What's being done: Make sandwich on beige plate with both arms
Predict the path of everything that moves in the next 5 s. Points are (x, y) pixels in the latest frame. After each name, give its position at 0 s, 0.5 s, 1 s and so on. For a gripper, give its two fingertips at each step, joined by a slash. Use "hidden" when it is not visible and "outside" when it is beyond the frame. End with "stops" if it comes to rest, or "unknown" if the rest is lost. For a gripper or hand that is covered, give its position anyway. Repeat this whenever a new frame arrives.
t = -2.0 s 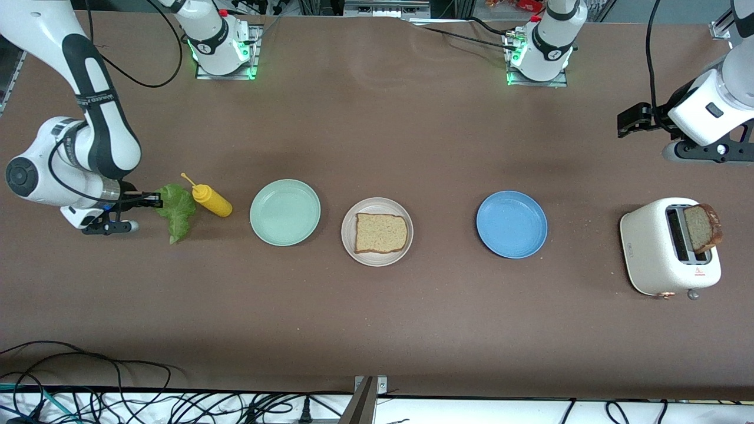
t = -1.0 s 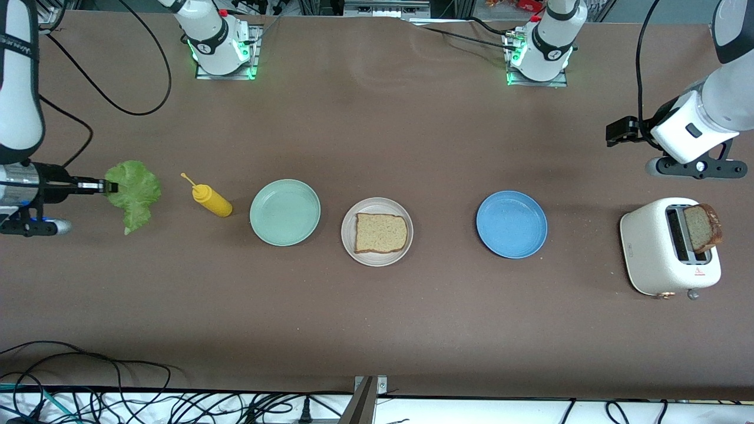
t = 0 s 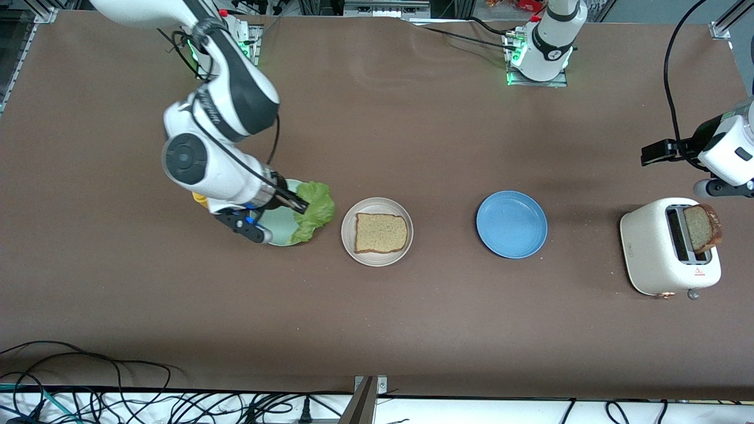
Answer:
green lettuce leaf: (311, 210) (358, 226) (382, 230) stops
robot's left gripper: (644, 161)/(691, 159) (672, 175)/(719, 173) (697, 183)/(744, 183) (709, 191)/outside (704, 208)/(750, 209) (700, 214)/(744, 215) (695, 222)/(737, 222) (697, 225)/(721, 225) (702, 226)/(708, 226) (706, 228)/(710, 228) (709, 230)/(713, 230)
robot's right gripper: (300, 203)/(301, 204) (353, 220)/(354, 221) (379, 223)/(379, 224) (371, 216)/(378, 222) (338, 208)/(362, 227) (279, 204)/(310, 220) (187, 210)/(226, 214) (142, 203)/(181, 199) (104, 192)/(140, 182) (88, 186)/(121, 171) (77, 180)/(105, 159)

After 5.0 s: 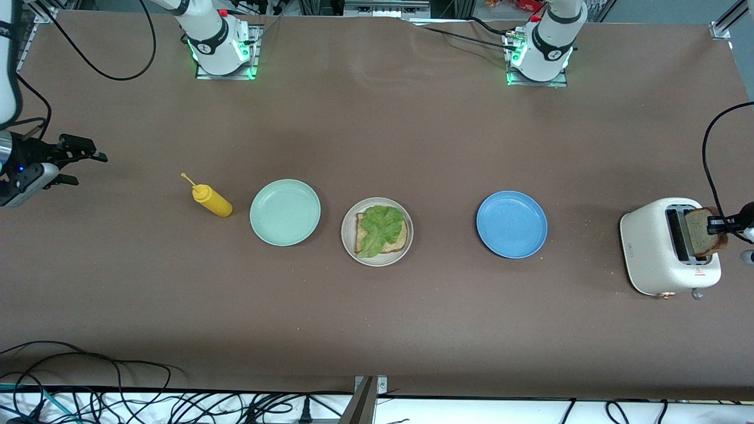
yellow mustard bottle: (211, 199) (211, 199) (211, 199) (211, 199) (211, 199) (211, 199) (212, 200) (213, 207) (215, 219) (228, 225) (264, 223)
brown-crusted bread slice: (705, 233) (707, 233) (711, 233) (712, 235) (701, 238) (691, 241) (682, 243) (673, 244) (658, 245) (645, 246) (642, 246)
robot's left gripper: (709, 230)/(713, 230) (713, 229)/(717, 229) (718, 229)/(723, 229) (725, 227)/(730, 227) (717, 228)/(721, 229) (701, 232)/(705, 233) (692, 234)/(696, 235) (683, 235)/(687, 236) (669, 236)/(673, 237) (655, 237)/(659, 238) (652, 238)/(656, 238)
robot's right gripper: (77, 180)/(104, 159) (75, 183)/(96, 156) (104, 192)/(117, 160) (145, 206)/(153, 174) (180, 215)/(186, 184) (212, 216)/(216, 186) (218, 212)/(220, 192) (222, 211)/(222, 206) (224, 224)/(225, 220) (237, 228)/(237, 226) (262, 223)/(263, 222)

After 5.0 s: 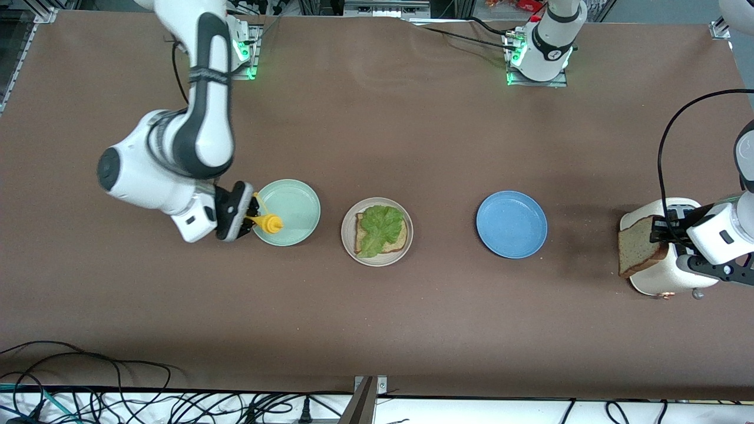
yellow mustard bottle: (265, 223) (296, 213) (301, 205) (304, 200) (305, 199) (306, 202) (293, 209) (270, 217) (249, 231) (222, 245) (191, 247)
brown-crusted bread slice: (642, 246) (641, 246) (639, 246) (639, 246) (638, 246) (637, 246) (630, 246) (608, 246) (565, 244) (511, 237) (461, 231)
robot's left gripper: (652, 238)/(656, 238) (651, 238)/(654, 239) (648, 238)/(652, 239) (648, 238)/(652, 239) (648, 238)/(652, 239) (647, 238)/(651, 239) (644, 239)/(648, 239) (621, 239)/(624, 240) (579, 239)/(582, 240) (522, 234)/(524, 234) (468, 224)/(470, 224)
robot's right gripper: (263, 223)/(263, 222) (282, 212)/(283, 210) (300, 207)/(300, 205) (303, 204)/(303, 203) (296, 205)/(296, 203) (304, 209)/(304, 208) (290, 215)/(291, 214) (271, 222)/(272, 221) (242, 232)/(243, 230) (215, 242)/(217, 240) (193, 245)/(195, 244)

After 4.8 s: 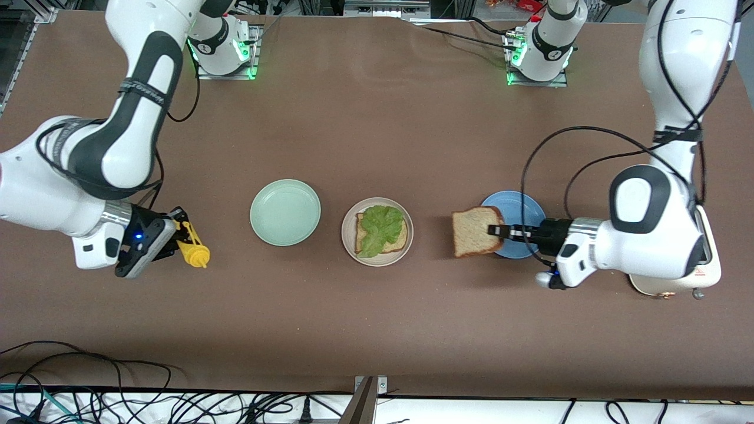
yellow mustard bottle: (192, 249) (189, 244) (193, 230) (199, 217) (208, 210) (214, 208) (220, 206) stops
brown-crusted bread slice: (477, 232) (434, 230) (408, 226) (385, 225) (377, 229) (378, 231) stops
robot's left gripper: (490, 229)/(493, 229) (443, 227)/(445, 227) (409, 223)/(412, 224) (395, 220)/(397, 221) (385, 224)/(387, 225) (385, 226)/(389, 226) (382, 227)/(401, 229) (389, 233)/(411, 235) (402, 245)/(425, 245) (429, 254)/(454, 256) (474, 260)/(504, 265)
robot's right gripper: (195, 245)/(196, 243) (196, 246)/(197, 244) (201, 234)/(202, 232) (210, 218)/(210, 217) (219, 212)/(219, 210) (228, 210)/(228, 208) (224, 220)/(226, 200) (199, 230)/(203, 199) (159, 239)/(162, 206) (148, 248)/(152, 211) (135, 237)/(145, 203)

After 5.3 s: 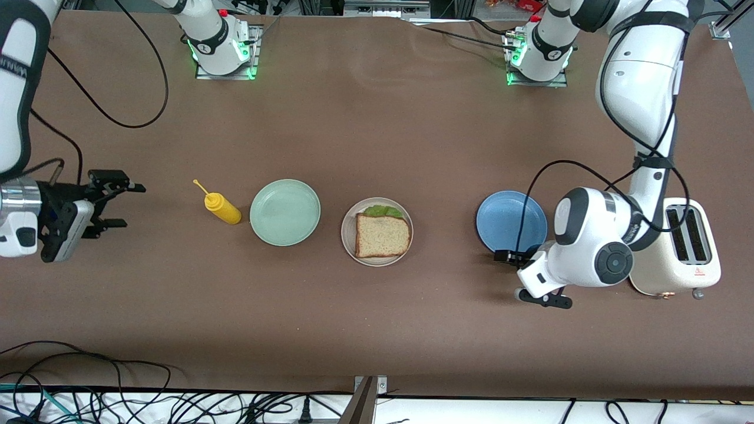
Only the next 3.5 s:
robot's left gripper: (498, 257)/(529, 263) (545, 254)/(580, 260) (575, 242)/(613, 247) (602, 210)/(643, 213) (620, 152)/(666, 155) (644, 135)/(696, 137) (635, 141)/(685, 144) (629, 142)/(678, 145)
robot's right gripper: (125, 221)/(143, 189) (74, 187)/(110, 164) (66, 151)/(111, 145) (57, 144)/(102, 142) (55, 143)/(99, 145) (50, 142)/(93, 146) stops

